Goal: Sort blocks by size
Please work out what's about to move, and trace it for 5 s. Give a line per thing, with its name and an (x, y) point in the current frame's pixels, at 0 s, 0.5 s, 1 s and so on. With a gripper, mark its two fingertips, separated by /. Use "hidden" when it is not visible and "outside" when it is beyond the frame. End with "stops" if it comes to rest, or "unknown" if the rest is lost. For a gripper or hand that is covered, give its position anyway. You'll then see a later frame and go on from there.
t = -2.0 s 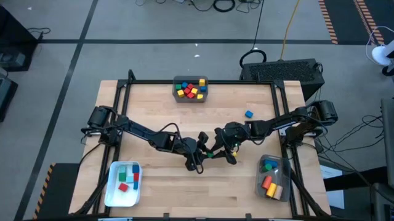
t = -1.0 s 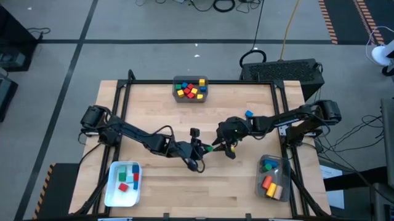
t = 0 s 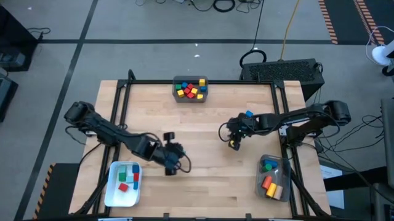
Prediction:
green cube: (182, 154) hidden hidden hidden hidden hidden hidden hidden hidden hidden (129, 174)
blue cube: (249, 114) hidden hidden hidden hidden hidden hidden hidden hidden hidden (220, 139)
robot's left gripper: (184, 151)/(184, 155) (147, 160)/(148, 165) (131, 168)/(132, 172) (127, 171)/(129, 176) (125, 165)/(128, 172) (126, 171)/(130, 178) (128, 174)/(133, 181) (133, 174)/(137, 181) (141, 170)/(145, 177) (160, 146)/(161, 155) (176, 140)/(177, 149)
robot's right gripper: (227, 137)/(228, 132) (231, 128)/(233, 125) (231, 129)/(234, 125) (229, 128)/(232, 125) (232, 117)/(236, 114) (246, 112)/(250, 109) (247, 115)/(254, 108) (245, 119)/(251, 112) (249, 119)/(252, 116) (241, 122)/(243, 119) (222, 137)/(222, 133)

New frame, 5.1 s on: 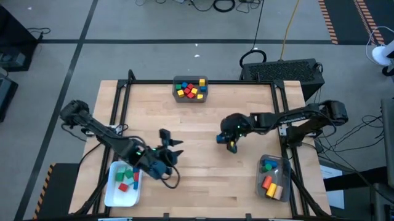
blue cube: (220, 139) (214, 147) (209, 157) (205, 163) (204, 164) (204, 164) (202, 163) (195, 161) hidden hidden hidden
robot's left gripper: (182, 141)/(183, 150) (202, 147)/(201, 155) (209, 154)/(207, 162) (207, 162)/(204, 169) (208, 162)/(205, 169) (208, 164)/(206, 167) (207, 162)/(206, 166) (191, 161)/(191, 165) (165, 162)/(166, 166) (142, 173)/(143, 178) (130, 174)/(131, 179)
robot's right gripper: (219, 141)/(219, 137) (215, 154)/(215, 150) (207, 159)/(207, 155) (206, 167)/(204, 163) (205, 167)/(204, 163) (205, 168)/(204, 164) (208, 169)/(205, 162) (212, 167)/(210, 160) stops

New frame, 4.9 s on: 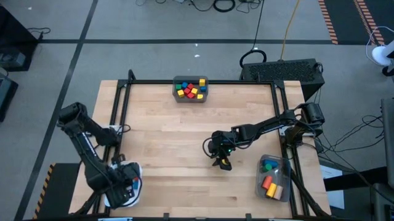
robot's left gripper: (131, 174)/(132, 178) (130, 174)/(131, 178) (128, 168)/(130, 174) (131, 164)/(133, 170) (143, 149)/(146, 155) (152, 137)/(155, 142) (160, 129)/(164, 134) (164, 125)/(167, 131) (169, 126)/(171, 133) (182, 129)/(183, 136) (186, 117)/(187, 123)
robot's right gripper: (212, 165)/(211, 159) (212, 165)/(211, 159) (212, 165)/(211, 159) (214, 155)/(214, 148) (223, 152)/(223, 148) (228, 144)/(228, 143) (232, 139)/(232, 138) (240, 138)/(240, 138) (246, 138)/(246, 138) (246, 135)/(246, 135) (242, 132)/(242, 132)

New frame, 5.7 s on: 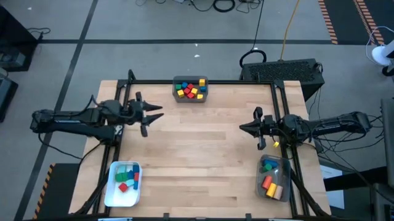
robot's left gripper: (163, 107)/(164, 113) (160, 115)/(161, 121) (153, 117)/(153, 122) (157, 122)/(157, 127) (155, 122)/(155, 127) (152, 122)/(153, 127) (154, 125)/(154, 130) (154, 127)/(154, 132) (155, 130)/(155, 131) (156, 133)/(156, 133) (156, 133)/(156, 133)
robot's right gripper: (240, 127)/(240, 127) (235, 130)/(235, 130) (240, 127)/(240, 127) (235, 123)/(235, 123) (241, 121)/(241, 121) (250, 125)/(250, 125) (248, 130)/(248, 130) (246, 131)/(246, 131) (244, 133)/(244, 133) (243, 132)/(243, 132) (247, 133)/(247, 133)

